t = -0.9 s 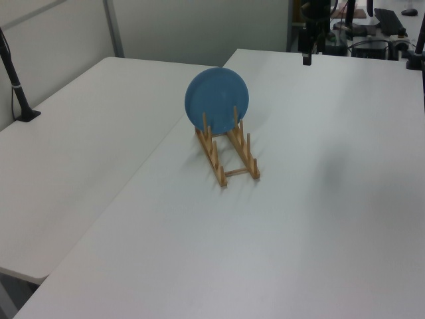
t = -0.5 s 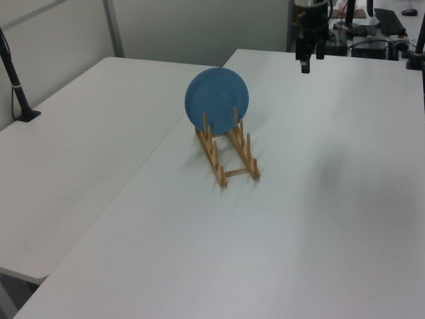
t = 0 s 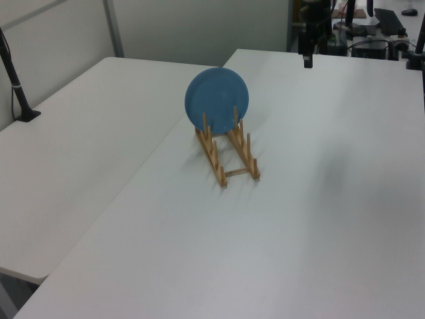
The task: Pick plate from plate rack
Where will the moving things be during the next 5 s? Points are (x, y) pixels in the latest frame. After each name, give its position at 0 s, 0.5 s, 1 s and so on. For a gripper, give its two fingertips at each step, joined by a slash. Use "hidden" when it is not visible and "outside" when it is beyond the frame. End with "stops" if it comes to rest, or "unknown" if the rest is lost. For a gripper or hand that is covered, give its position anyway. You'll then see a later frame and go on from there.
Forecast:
blue plate: (216, 100) (216, 100) (216, 100) (216, 100) (216, 100) (216, 100) (216, 100) (216, 100) (216, 100) (201, 92) (197, 60)
wooden plate rack: (222, 140) (222, 140) (222, 140) (222, 140) (222, 140) (222, 140) (222, 140) (222, 140) (222, 140) (216, 140) (214, 144)
black robot gripper: (308, 66)/(323, 54) (305, 65)/(319, 53) (301, 65)/(316, 53) (293, 63)/(308, 51) (283, 62)/(298, 50) (262, 61)/(276, 49) (242, 66)/(251, 55) (222, 70)/(225, 62) (218, 73)/(219, 68) (217, 67)/(217, 64) (218, 35)/(217, 32)

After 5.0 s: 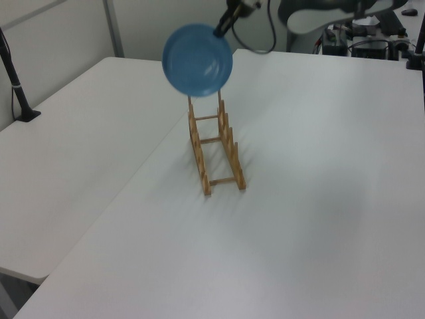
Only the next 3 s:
blue plate: (197, 60) (224, 41) (288, 64) (298, 115) (300, 134) stops
black robot gripper: (218, 35)/(217, 33) (247, 21)/(248, 19) (303, 47)/(305, 44) (308, 96)/(310, 93) (309, 115)/(312, 111) (311, 104)/(319, 98) (307, 78)/(318, 66)

